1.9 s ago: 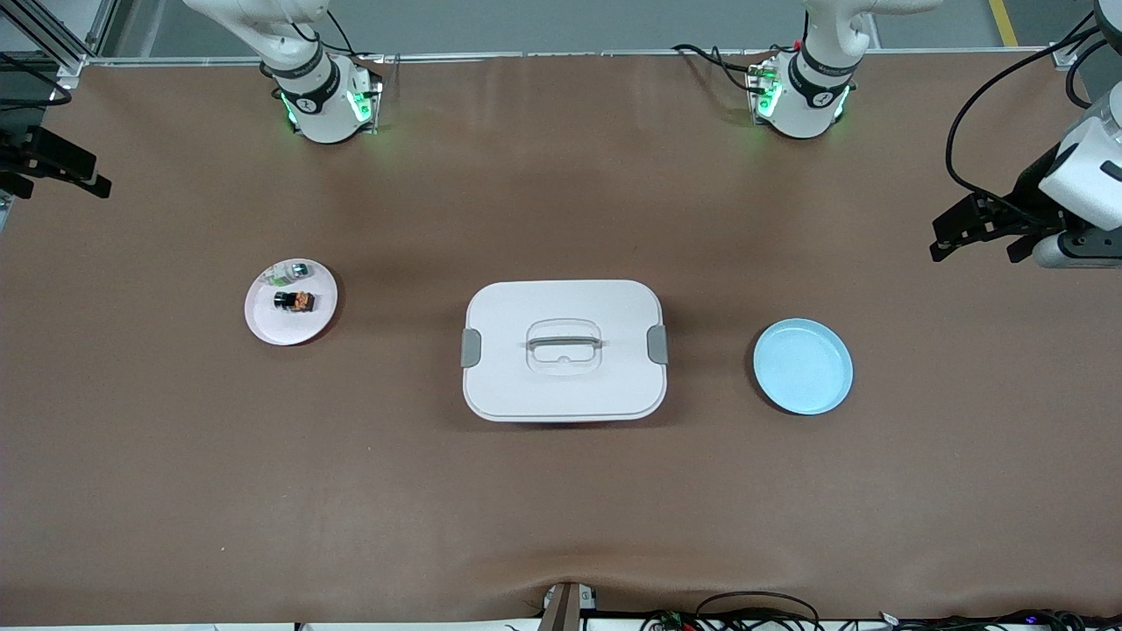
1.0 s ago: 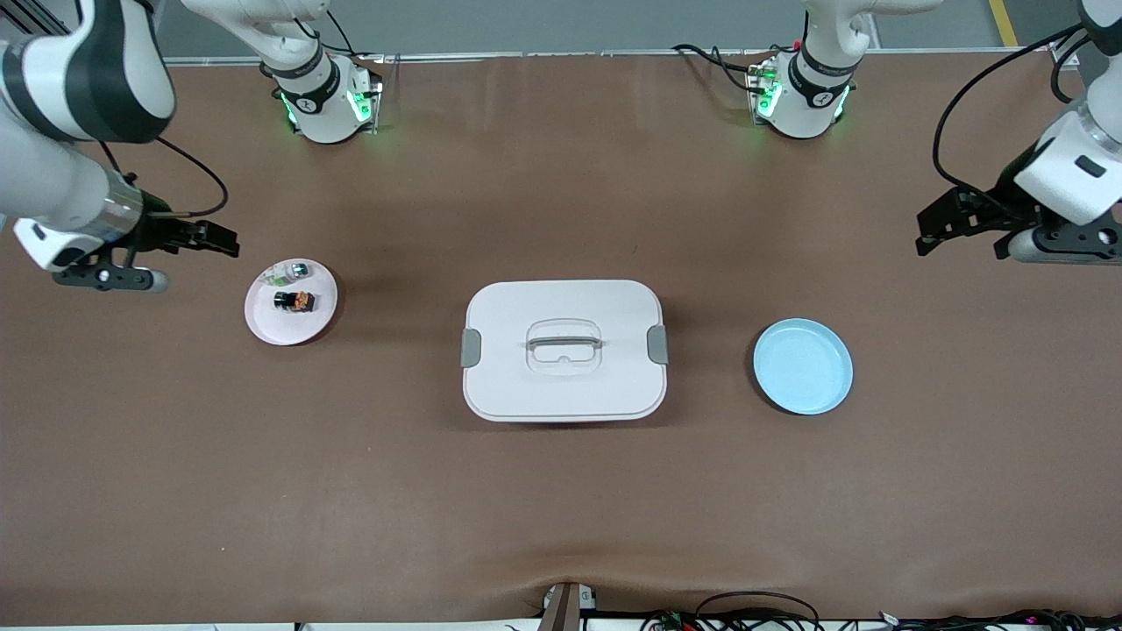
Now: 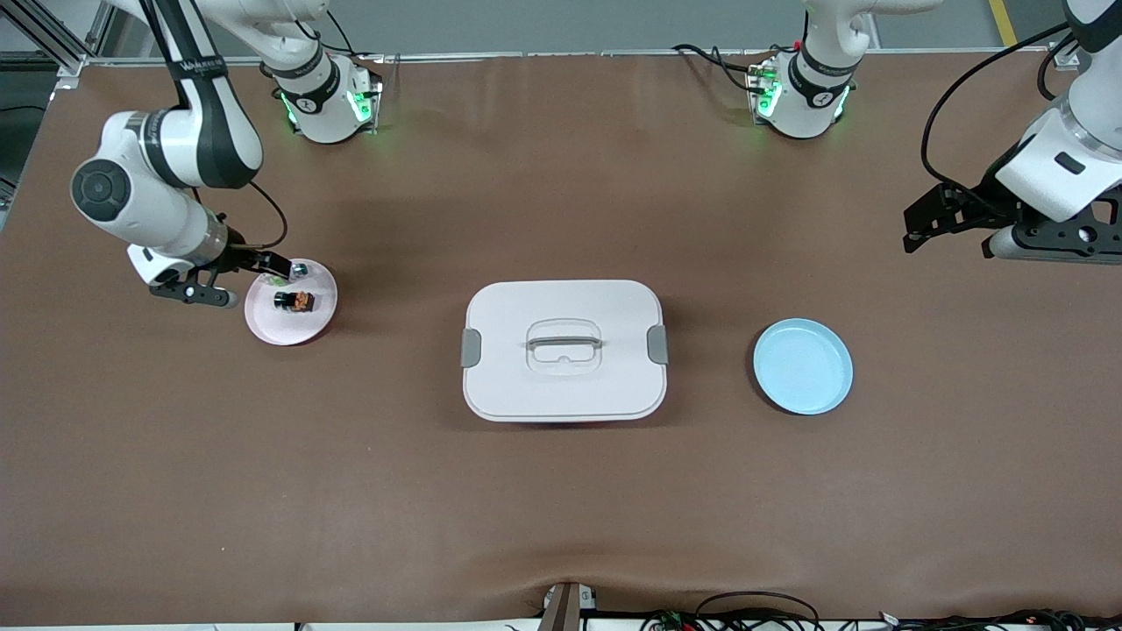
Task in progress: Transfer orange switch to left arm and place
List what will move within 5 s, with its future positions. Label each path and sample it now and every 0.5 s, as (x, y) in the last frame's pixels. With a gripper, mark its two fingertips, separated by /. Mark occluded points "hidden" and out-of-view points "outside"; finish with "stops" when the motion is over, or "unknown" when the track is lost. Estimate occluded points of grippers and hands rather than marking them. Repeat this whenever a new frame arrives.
orange and black switch: (293, 301) (293, 301) (293, 301) (293, 301) (293, 301) (288, 310) (344, 309) (399, 300) (457, 284) (490, 299) (527, 316)
robot's left gripper: (908, 247)/(980, 252) (911, 248)/(983, 252) (911, 248)/(983, 252) (911, 248)/(983, 252) (912, 244)/(985, 250) (854, 222)/(911, 239) (770, 213)/(809, 238) (674, 235)/(711, 256) (602, 258)/(643, 275) (564, 267)/(605, 279) (536, 272)/(576, 282)
robot's right gripper: (238, 267)/(284, 275) (259, 288)/(301, 295) (272, 297)/(312, 304) (275, 298)/(311, 303) (275, 302)/(305, 307) (265, 302)/(296, 312) (327, 292)/(356, 313) (388, 276)/(411, 306) (452, 252)/(468, 290) (491, 264)/(499, 309) (530, 283)/(531, 330)

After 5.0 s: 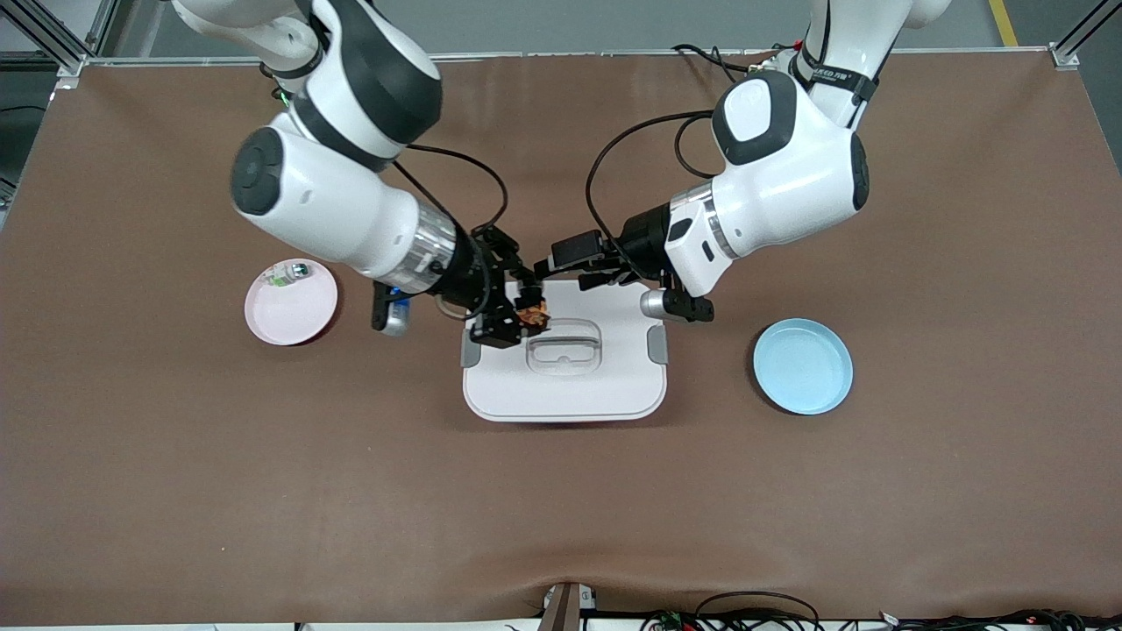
orange and black switch: (529, 317) (564, 318) (572, 310) (572, 310) (572, 310) (577, 309) (623, 296) (730, 245) (830, 228) (877, 249) (876, 276)
robot's left gripper: (537, 273)/(577, 283) (546, 287)/(585, 296) (545, 292)/(585, 302) (547, 295)/(571, 303) (549, 296)/(564, 301) (550, 297)/(565, 303) (596, 283)/(612, 290) (698, 234)/(717, 242) (806, 218)/(828, 220) (859, 239)/(878, 233) (863, 284)/(874, 268)
robot's right gripper: (535, 283)/(536, 330) (569, 283)/(570, 329) (575, 275)/(576, 322) (576, 275)/(577, 322) (576, 275)/(577, 322) (567, 269)/(568, 333) (504, 276)/(517, 338) (401, 286)/(452, 319) (296, 301)/(364, 297) (226, 265)/(294, 259) (203, 228)/(270, 225)

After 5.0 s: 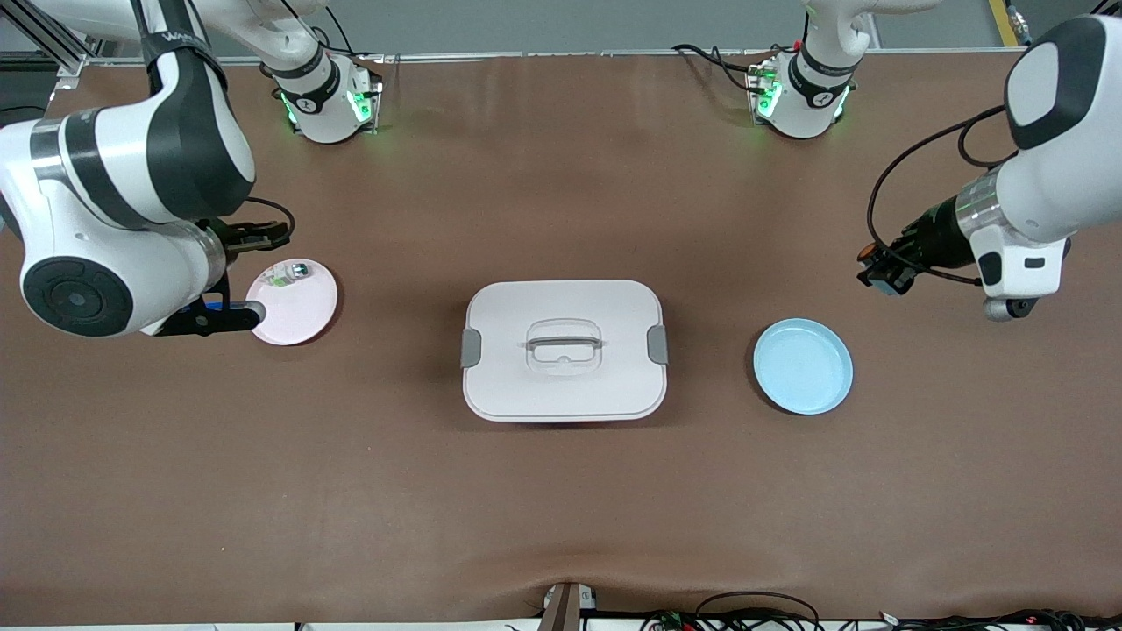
orange and black switch: (878, 273) (852, 303) (835, 320) (824, 341) (822, 354) (819, 363) stops
robot's left gripper: (863, 281)/(874, 265) (847, 317)/(852, 298) (832, 330)/(836, 312) (822, 351)/(824, 334) (821, 365)/(822, 349) (812, 373)/(813, 356) (813, 375)/(814, 356) (820, 395)/(821, 350) (862, 388)/(877, 339) (910, 370)/(952, 330) (944, 356)/(1014, 348)
robot's right gripper: (205, 229)/(272, 226) (159, 224)/(225, 223) (142, 219)/(206, 222) (124, 201)/(187, 206) (116, 195)/(177, 211) (95, 211)/(158, 230) (70, 231)/(136, 248) (73, 235)/(139, 252) (95, 250)/(162, 265) (93, 250)/(160, 263) (71, 254)/(147, 249)

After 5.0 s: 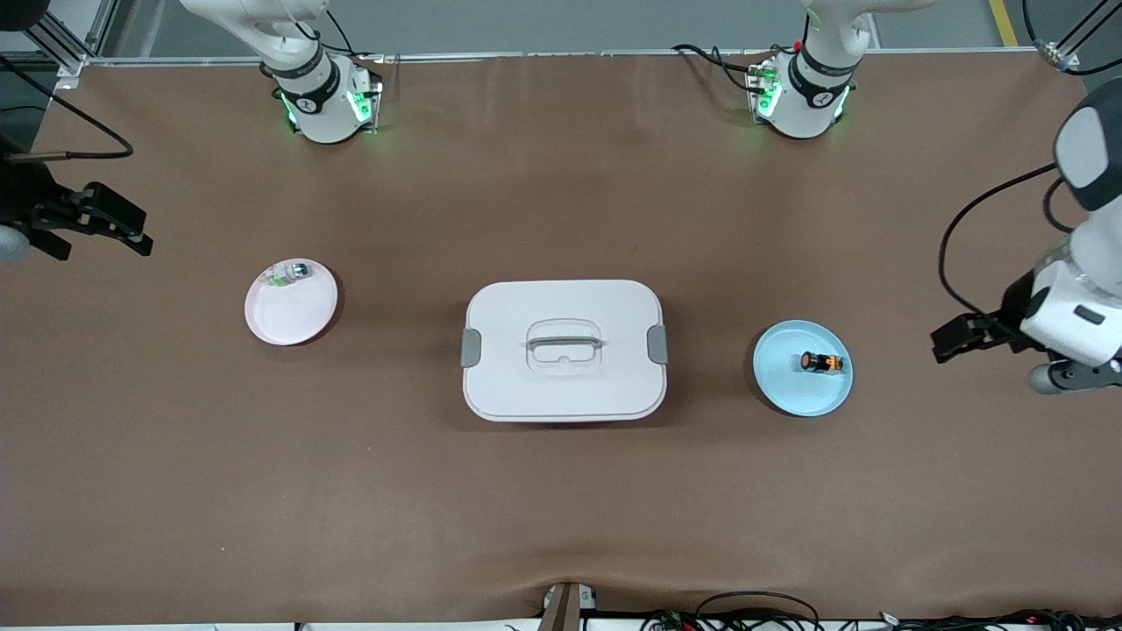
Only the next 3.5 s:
robot's left gripper: (939, 357)/(1007, 347) (994, 341)/(1072, 346) (950, 327)/(1027, 327) (955, 286)/(1029, 283) (963, 266)/(1035, 260) stops

